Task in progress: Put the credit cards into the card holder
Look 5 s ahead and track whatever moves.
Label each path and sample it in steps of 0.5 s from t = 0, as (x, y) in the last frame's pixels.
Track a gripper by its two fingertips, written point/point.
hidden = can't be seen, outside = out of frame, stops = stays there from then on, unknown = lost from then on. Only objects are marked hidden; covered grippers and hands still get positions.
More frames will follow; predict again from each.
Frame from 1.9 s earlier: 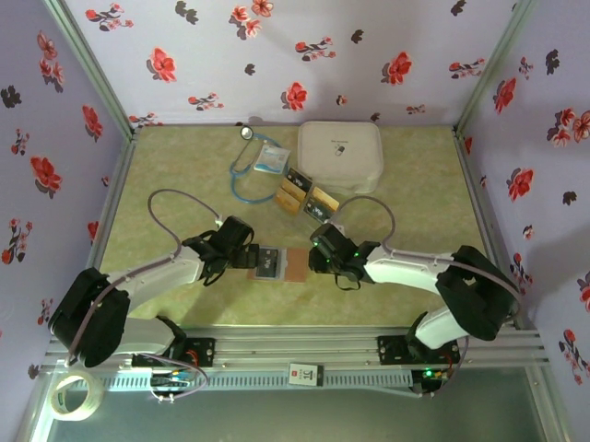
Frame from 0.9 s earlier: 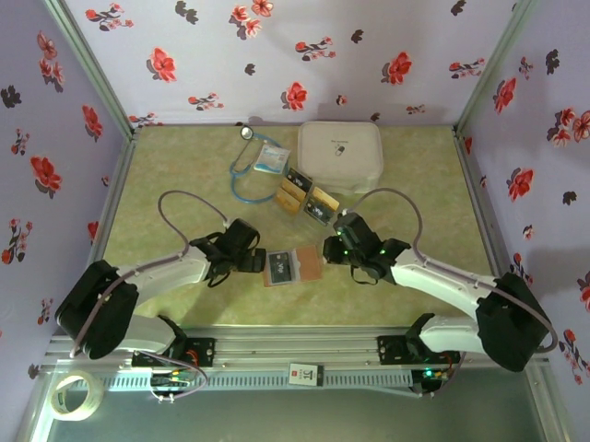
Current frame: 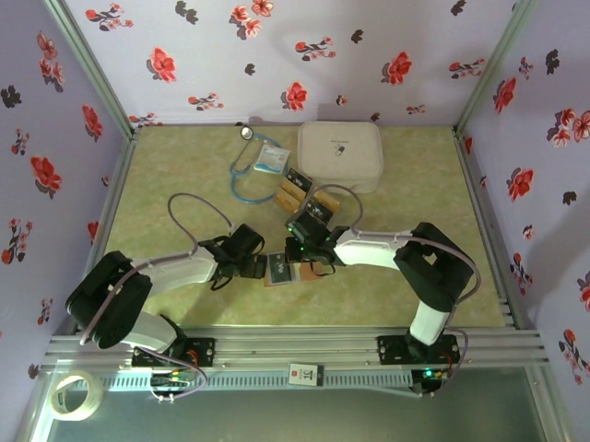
brown leather card holder: (292, 266) (292, 266) (291, 265) (291, 265) (291, 265) (289, 265) (287, 266) (285, 266) (281, 266) (278, 265) (276, 264)
black credit card: (280, 268) (280, 268) (278, 268) (278, 268) (278, 267) (276, 267) (274, 267) (272, 266) (269, 266) (267, 266) (264, 265)
robot's left gripper: (227, 260)/(258, 264) (227, 260)/(259, 264) (227, 260)/(259, 264) (227, 260)/(259, 264) (223, 260)/(255, 264) (221, 262)/(253, 266) (228, 255)/(260, 258) (242, 258)/(272, 261) (251, 259)/(280, 261) (252, 255)/(280, 256) (259, 250)/(287, 251)
robot's right gripper: (292, 251)/(292, 251) (292, 253)/(292, 253) (286, 252)/(286, 252) (282, 249)/(287, 248) (316, 246)/(329, 246) (322, 251)/(333, 252) (328, 254)/(328, 254) (326, 261)/(326, 261) (322, 262)/(322, 262) stops

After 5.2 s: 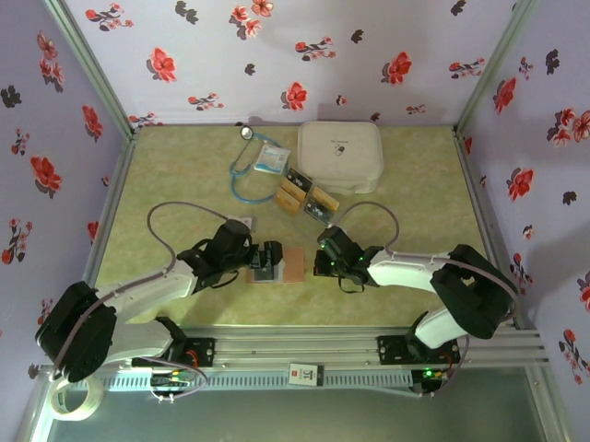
brown leather card holder: (276, 264) (276, 264) (276, 264) (277, 263) (286, 262) (290, 264) (290, 264) (290, 263) (281, 266) stops
robot's left gripper: (250, 249)/(278, 248) (243, 260)/(272, 258) (248, 258)/(275, 257) (256, 247)/(282, 245) (274, 252)/(299, 250) (282, 245)/(308, 243) (286, 246)/(312, 245) (289, 250)/(314, 250) (276, 255)/(303, 251) (272, 244)/(300, 239) (254, 227)/(282, 219)
robot's right gripper: (320, 262)/(320, 262) (319, 262)/(319, 262) (318, 262)/(318, 262) (316, 260)/(316, 260) (316, 260)/(316, 260) (318, 259)/(327, 260) (330, 259)/(339, 261) (326, 267)/(332, 268) (311, 273)/(313, 273) (296, 270)/(296, 270) (272, 267)/(272, 267)

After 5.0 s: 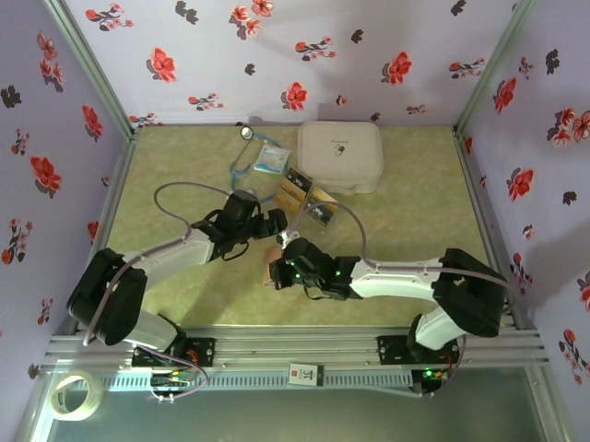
robot's left gripper: (253, 227)/(281, 219) (246, 230)/(274, 225) (240, 252)/(270, 250) (245, 257)/(274, 257) (240, 258)/(272, 261) (239, 257)/(270, 261) (239, 257)/(270, 261) (239, 257)/(270, 261) (239, 257)/(270, 261) (238, 257)/(269, 260) (232, 253)/(264, 256)
robot's right gripper: (272, 267)/(272, 267) (282, 276)/(282, 276) (284, 278)/(284, 278) (283, 278)/(283, 278) (292, 261)/(298, 261) (303, 258)/(311, 258) (303, 256)/(305, 256) (305, 257)/(305, 257) (290, 255)/(290, 255) (283, 258)/(283, 258) (283, 258)/(283, 258)

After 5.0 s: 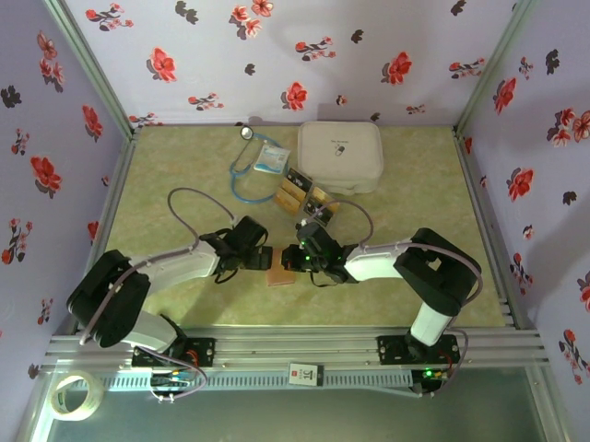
robot's left gripper: (232, 253)/(264, 256) (233, 255)/(264, 258) (233, 255)/(265, 258) (233, 255)/(265, 258) (233, 255)/(265, 258) (233, 256)/(265, 258) (231, 255)/(263, 258) (217, 218)/(249, 214) (163, 194)/(197, 185) (144, 206)/(179, 201) (165, 212)/(197, 210)
robot's right gripper: (283, 258)/(283, 258) (282, 259)/(282, 259) (281, 261)/(281, 261) (283, 261)/(283, 261) (281, 264)/(281, 264) (280, 265)/(280, 265) (274, 264)/(282, 264) (275, 236)/(303, 237) (374, 188)/(406, 199) (416, 207)/(448, 219) (401, 205)/(431, 213)

